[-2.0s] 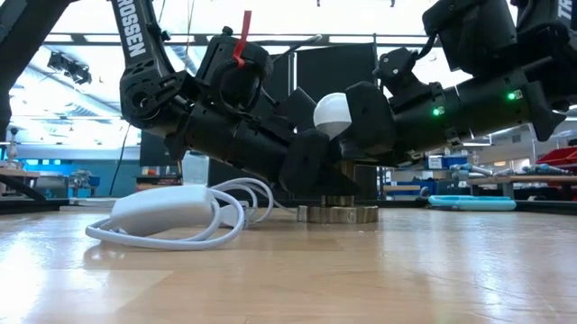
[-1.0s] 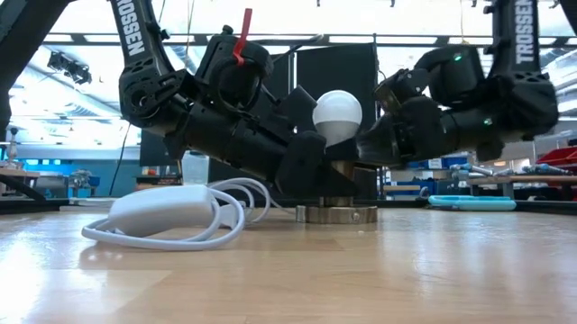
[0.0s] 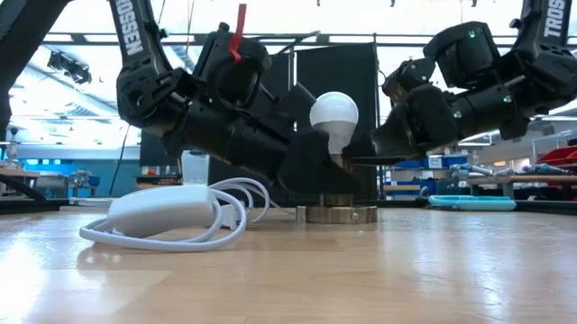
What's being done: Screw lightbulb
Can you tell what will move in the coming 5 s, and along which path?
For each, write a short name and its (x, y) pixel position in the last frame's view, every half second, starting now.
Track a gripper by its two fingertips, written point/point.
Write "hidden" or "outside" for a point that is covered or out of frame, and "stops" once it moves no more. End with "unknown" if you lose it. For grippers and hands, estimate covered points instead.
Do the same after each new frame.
white light bulb: (334, 123) (331, 124) (322, 126) stops
brushed metal lamp base: (336, 194) (332, 194) (323, 194) stops
robot's left gripper: (344, 177)/(363, 179) (321, 172)/(337, 177) (301, 163)/(315, 163) (312, 176)/(325, 176) (319, 180)/(329, 181) (320, 178)/(329, 178) (321, 176)/(330, 176) (318, 181)/(328, 182) stops
robot's right gripper: (343, 152)/(340, 159) (346, 156)/(344, 162) (370, 143)/(366, 152) (364, 134)/(360, 145) (365, 135)/(361, 147) (360, 137)/(360, 148) (345, 130)/(347, 140) (325, 151)/(329, 159) (311, 144)/(315, 149) (313, 146)/(315, 151) (324, 148)/(317, 153)

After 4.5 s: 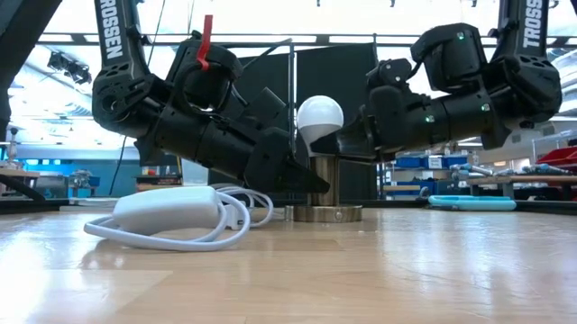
robot's right gripper: (313, 146)/(315, 151) (324, 148)/(317, 153) (319, 145)/(308, 152) (315, 147)/(303, 161) (338, 147)/(336, 156) (333, 129)/(346, 139) (303, 150)/(323, 158) (303, 148)/(319, 153) (303, 149)/(314, 153) (305, 155)/(309, 160) (321, 153)/(312, 160)

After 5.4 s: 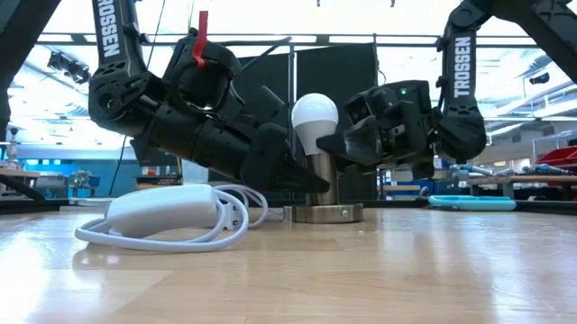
robot's right gripper: (320, 144)/(305, 152) (317, 145)/(305, 158) (320, 143)/(327, 151) (323, 138)/(337, 148) (323, 156)/(339, 159) (332, 154)/(345, 161) (320, 153)/(335, 158) (333, 158)/(343, 165) (316, 144)/(327, 150) (362, 163)/(379, 162) (328, 157)/(338, 163)

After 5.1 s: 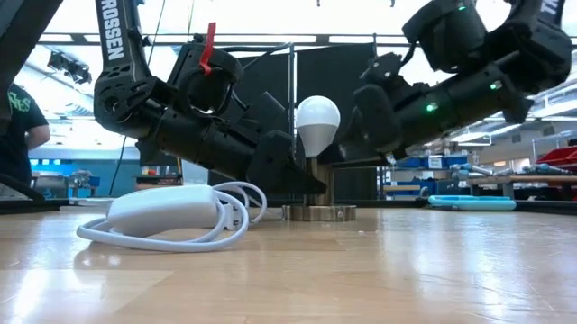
white light bulb: (317, 127) (317, 127) (318, 126) (318, 126) (318, 126) (317, 127) (315, 128) (305, 130) (304, 130) stops
robot's right gripper: (320, 159)/(331, 163) (313, 148)/(327, 152) (354, 158)/(370, 157) (337, 148)/(348, 153) (320, 144)/(329, 150) (318, 151)/(327, 155) (354, 169)/(369, 168) (338, 146)/(347, 151) (313, 142)/(321, 151) (305, 143)/(311, 149) (305, 142)/(310, 147)

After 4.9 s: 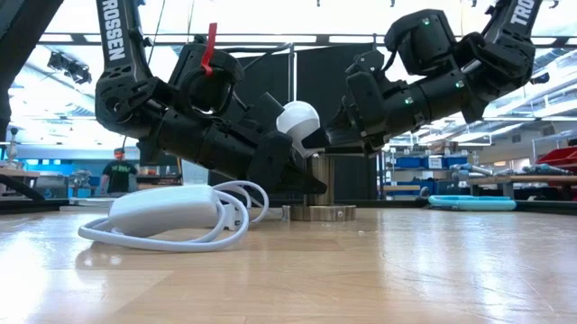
white light bulb: (302, 129) (301, 116) (359, 128) (404, 159) (433, 186) (440, 196) stops
robot's right gripper: (306, 144)/(310, 149) (302, 128)/(308, 134) (344, 117)/(353, 121) (422, 166)/(432, 169) (439, 192)/(449, 194) (450, 204)/(461, 206) (451, 209)/(462, 210) (453, 214)/(468, 215) (449, 213)/(464, 214) (443, 193)/(458, 196) (445, 187)/(460, 190)

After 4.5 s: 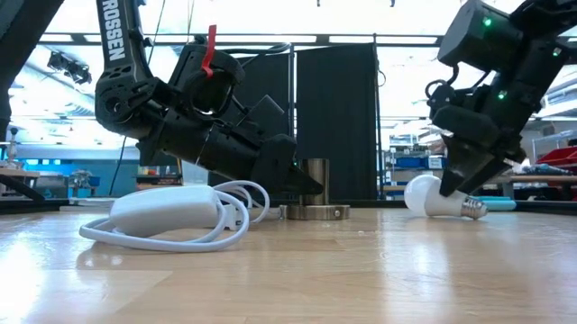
white power cord with switch: (170, 216) (170, 216) (169, 216) (167, 216) (165, 216) (149, 218) stops
robot's left gripper: (308, 187)/(320, 189) (308, 187)/(320, 189) (308, 187)/(320, 189) (311, 188)/(322, 189) (317, 189)/(326, 188) (316, 195)/(326, 194) (314, 191)/(325, 189) (305, 160)/(313, 155) (265, 107)/(267, 90) (240, 106)/(239, 86) (267, 57)/(271, 20)
robot's right gripper: (443, 193)/(458, 196) (445, 187)/(460, 190) (452, 156)/(465, 162) (479, 46)/(476, 66) (551, 39)/(515, 71) outside/(530, 65) outside/(530, 61) outside/(530, 61) outside/(530, 61) outside/(529, 95) (575, 88)/(529, 102)

